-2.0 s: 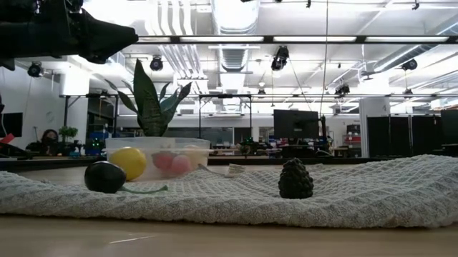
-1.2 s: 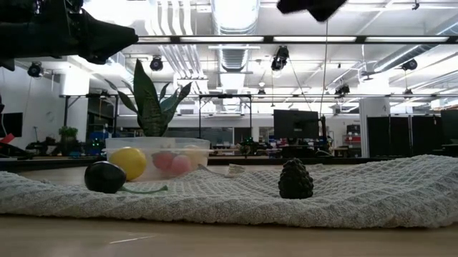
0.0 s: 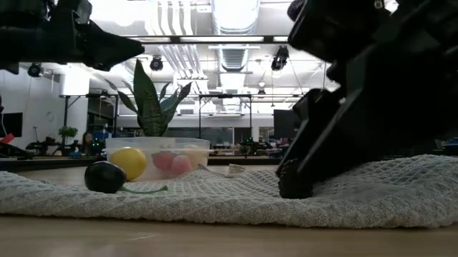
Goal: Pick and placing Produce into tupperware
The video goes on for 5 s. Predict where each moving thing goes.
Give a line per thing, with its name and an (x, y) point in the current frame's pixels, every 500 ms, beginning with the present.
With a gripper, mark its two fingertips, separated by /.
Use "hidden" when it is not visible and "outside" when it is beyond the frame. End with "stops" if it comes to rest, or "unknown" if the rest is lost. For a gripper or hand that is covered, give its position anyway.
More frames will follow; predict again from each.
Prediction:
blackberry: (296, 179) (293, 180) (291, 180) (292, 180) (293, 180) (286, 164) (272, 137) (256, 153) (242, 175) stops
robot's right gripper: (304, 176)/(282, 174) (293, 189)/(274, 184) (299, 195)/(280, 188) (296, 183)/(278, 179) (293, 181)/(277, 178) (287, 180)/(281, 178) (274, 147)/(270, 147) (224, 102)/(224, 102) (208, 95)/(208, 95) (234, 88)/(227, 93) (242, 154)/(230, 153)

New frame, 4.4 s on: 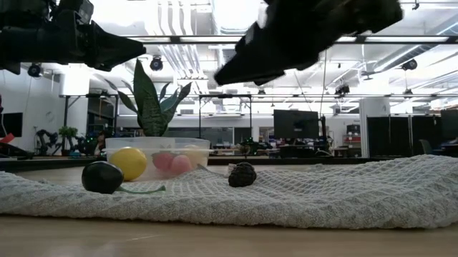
robot's right gripper: (221, 79)/(218, 81) (245, 150)/(231, 150) (244, 178)/(234, 174) (243, 176)/(237, 174) (250, 181)/(245, 179) (254, 184)/(248, 182) (243, 174)/(240, 173) (245, 166)/(242, 166) (257, 173)/(241, 172) (255, 181)/(243, 179) (251, 181)/(244, 180)

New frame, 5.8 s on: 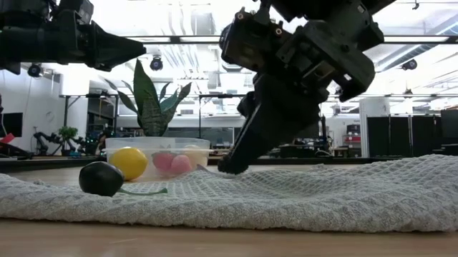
blackberry: (233, 163) (190, 122) (178, 109) (188, 128) (185, 143) hidden hidden hidden hidden hidden hidden
robot's left gripper: (140, 52)/(138, 48) (140, 52)/(138, 48) (140, 51)/(138, 48) (140, 51)/(138, 48) (140, 51)/(138, 48) (135, 18)/(128, 10) outside outside (159, 11)/(152, 2) (163, 20)/(157, 12) (162, 16)/(157, 9)
robot's right gripper: (236, 166)/(234, 166) (194, 125)/(194, 125) (179, 111)/(180, 110) (189, 134)/(189, 134) (185, 138)/(187, 137) (202, 67)/(203, 71) outside outside/(358, 8) (350, 48)/(346, 51) (370, 51)/(365, 54) (367, 55)/(363, 58)

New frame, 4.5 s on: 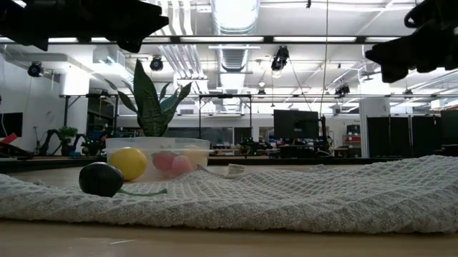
robot's left gripper: (163, 20)/(157, 12) (162, 16)/(157, 9) (167, 27)/(161, 25) (126, 51)/(119, 29) (39, 83)/(27, 53) outside/(10, 94) outside outside outside outside outside
robot's right gripper: (370, 51)/(365, 54) (367, 55)/(363, 58) (367, 55)/(363, 58) (367, 55)/(363, 58) (367, 57)/(363, 59) (368, 57)/(363, 60) (372, 55)/(366, 59) (372, 58)/(366, 62) stops

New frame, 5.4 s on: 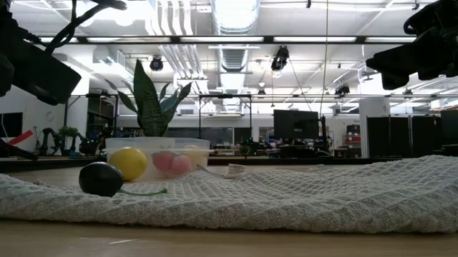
small yellow banana: hidden hidden hidden (32, 116) (101, 103) (135, 109) (154, 121) (156, 135) (153, 151) (151, 157) (149, 160)
robot's left gripper: outside outside outside (10, 127)/(10, 127) (103, 112)/(103, 112) (140, 113)/(140, 113) (155, 128)/(155, 128) (155, 139)/(155, 139) (154, 156)/(154, 156) (154, 165)/(154, 165) (154, 164)/(155, 164)

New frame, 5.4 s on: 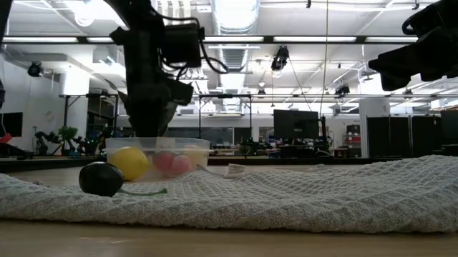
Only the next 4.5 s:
robot's left gripper: (154, 159)/(156, 159) (167, 113)/(163, 108) (148, 81)/(138, 68) (132, 100)/(115, 84) (97, 148)/(65, 134) (128, 147)/(111, 135) (134, 157)/(119, 148) (134, 162)/(120, 153) (118, 190)/(98, 186) (123, 189)/(103, 184)

